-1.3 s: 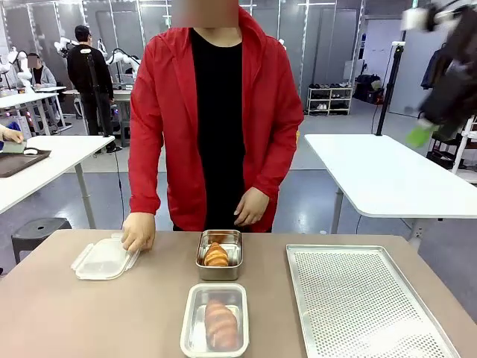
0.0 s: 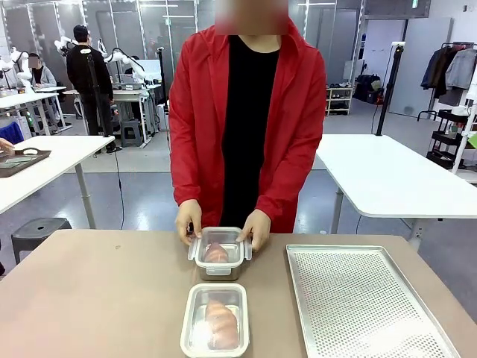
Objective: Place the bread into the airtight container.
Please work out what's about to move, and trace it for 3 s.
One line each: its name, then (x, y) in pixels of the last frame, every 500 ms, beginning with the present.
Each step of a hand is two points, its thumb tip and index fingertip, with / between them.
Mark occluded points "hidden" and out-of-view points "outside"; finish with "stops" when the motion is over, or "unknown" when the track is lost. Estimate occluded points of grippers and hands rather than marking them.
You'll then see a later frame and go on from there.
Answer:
human hand on the left: (199, 236)/(190, 244) (202, 238)/(193, 248) (204, 246)/(197, 255) (216, 271)/(206, 279) (218, 274)/(212, 281) (175, 233)/(173, 239) (170, 231)/(165, 239)
human hand on the right: (238, 240)/(253, 249) (237, 237)/(247, 250) (235, 238)/(240, 248) (218, 237)/(220, 242) (217, 238)/(220, 242) (284, 221)/(290, 227) (275, 221)/(278, 229)

